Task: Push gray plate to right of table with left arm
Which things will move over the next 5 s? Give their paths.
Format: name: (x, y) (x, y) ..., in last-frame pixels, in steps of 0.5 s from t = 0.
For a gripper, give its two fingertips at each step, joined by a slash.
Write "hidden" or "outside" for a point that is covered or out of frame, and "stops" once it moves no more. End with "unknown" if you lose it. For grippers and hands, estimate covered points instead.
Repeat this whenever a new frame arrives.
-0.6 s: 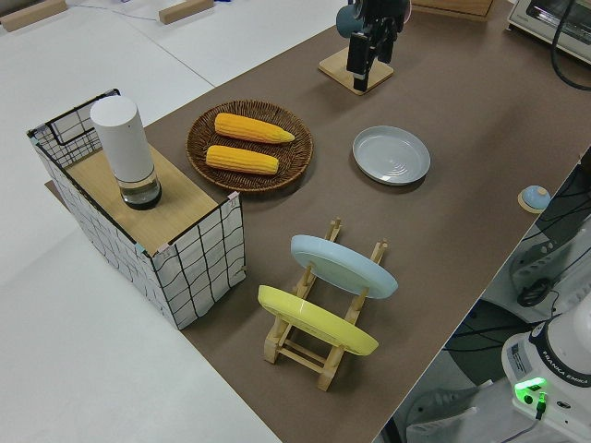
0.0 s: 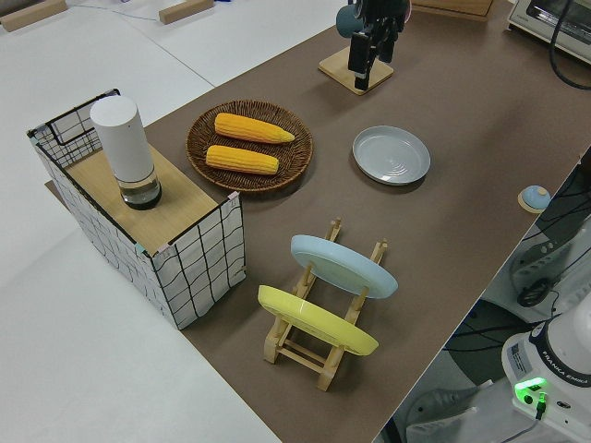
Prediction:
gray plate: (392, 155) (392, 155) (392, 155) (392, 155) (392, 155) (392, 155) (392, 155) (392, 154) (392, 151) (394, 145) (409, 129)
robot gripper: (361, 89)/(384, 62) (358, 103)/(379, 76) (354, 118)/(374, 91) (353, 134)/(372, 106) (361, 153)/(378, 125) (364, 167)/(380, 140) (367, 182)/(382, 155) (371, 186)/(383, 164) (377, 180)/(383, 168) (385, 171)/(386, 165) (404, 154)/(406, 149)

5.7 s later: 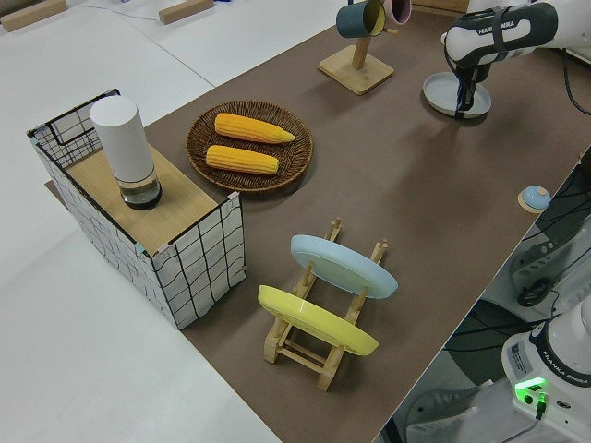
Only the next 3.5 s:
gray plate: (457, 95) (486, 84) (495, 80) stops
robot gripper: (459, 118)/(461, 113) (489, 107)/(491, 102) (492, 94)/(494, 89) (482, 80)/(485, 75) (473, 66)/(475, 61) (447, 59)/(458, 49) (415, 56)/(437, 38) (394, 54)/(423, 30)

